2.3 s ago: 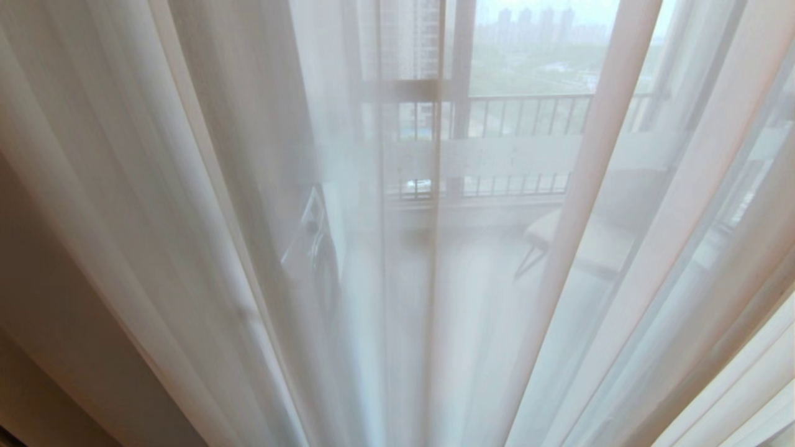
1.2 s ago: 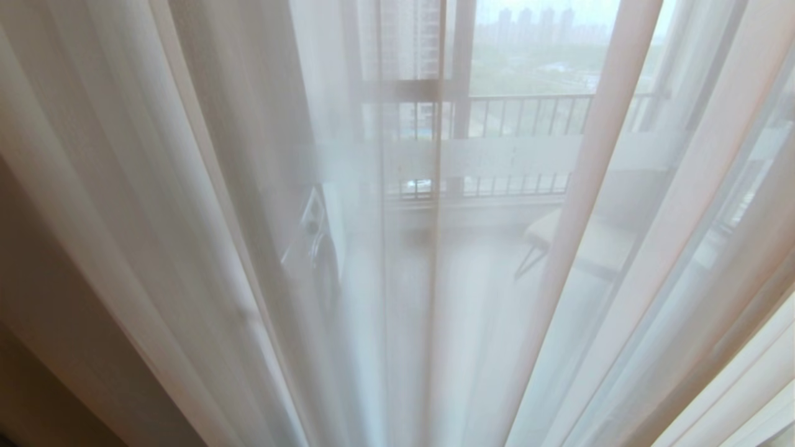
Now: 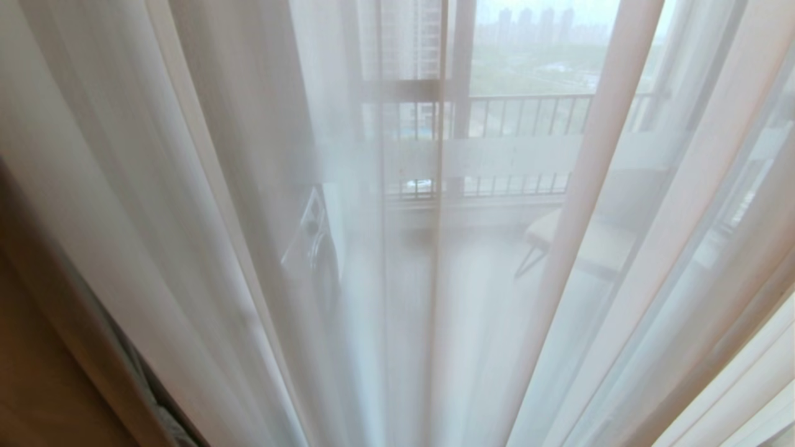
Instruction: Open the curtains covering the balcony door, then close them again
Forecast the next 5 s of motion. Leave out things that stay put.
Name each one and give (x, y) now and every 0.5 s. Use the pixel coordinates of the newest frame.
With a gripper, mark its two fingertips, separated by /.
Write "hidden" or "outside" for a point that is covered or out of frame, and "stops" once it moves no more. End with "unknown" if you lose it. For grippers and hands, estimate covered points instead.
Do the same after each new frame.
brown blackout curtain: (65, 351) (95, 280) (127, 258) (135, 248) (138, 247) (141, 246) (136, 253) (108, 281) (86, 300) (92, 278) (93, 291)
white sheer curtain: (404, 211) (437, 211) (472, 211) (492, 211) (496, 211) (500, 211) (495, 211) (463, 211) (437, 211) stops
left gripper: outside outside (97, 20)/(88, 5) (138, 20)/(128, 5) (147, 28)/(137, 13) (155, 35)/(145, 21) (144, 46)/(134, 32) (77, 63)/(67, 51) (22, 83)/(13, 72) (41, 113)/(31, 102) outside

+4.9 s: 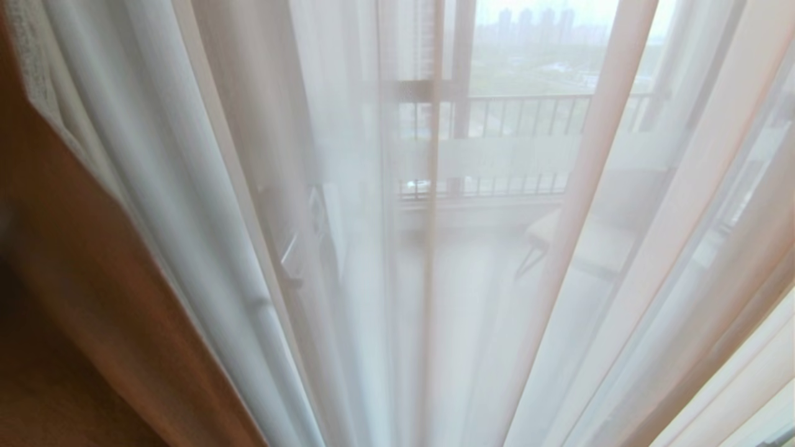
brown blackout curtain: (87, 298) (129, 247) (189, 226) (251, 222) (306, 220) (362, 218) (378, 219) (384, 221) (390, 223) stops
brown blackout curtain: hidden hidden (775, 428) (772, 424) (767, 418) (761, 411) (761, 411) (763, 414) (764, 416) stops
white sheer curtain: (435, 211) (491, 211) (560, 211) (619, 240) (668, 289) (717, 338) hidden hidden hidden hidden hidden

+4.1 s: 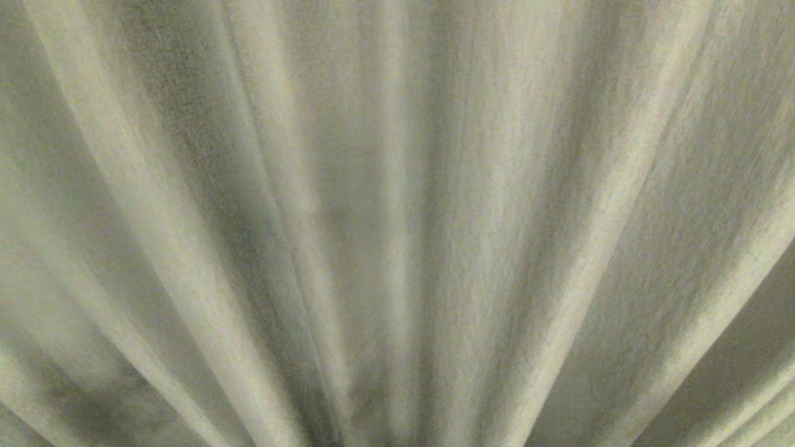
brown blackout curtain: (391, 223) (391, 223) (391, 223) (391, 223) (391, 223) (391, 223) (391, 223) (391, 223) (385, 223) (365, 222) (341, 221)
brown blackout curtain: (764, 416) (766, 418) (768, 420) (770, 422) (770, 421) (770, 420) (770, 420) (770, 421) (764, 416) (744, 382) (722, 342)

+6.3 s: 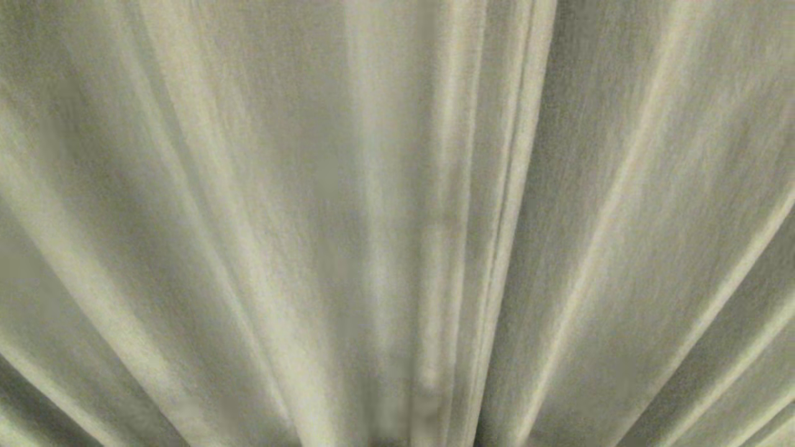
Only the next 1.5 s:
brown blackout curtain: (261, 223) (234, 223) stops
brown blackout curtain: (652, 230) (629, 226) stops

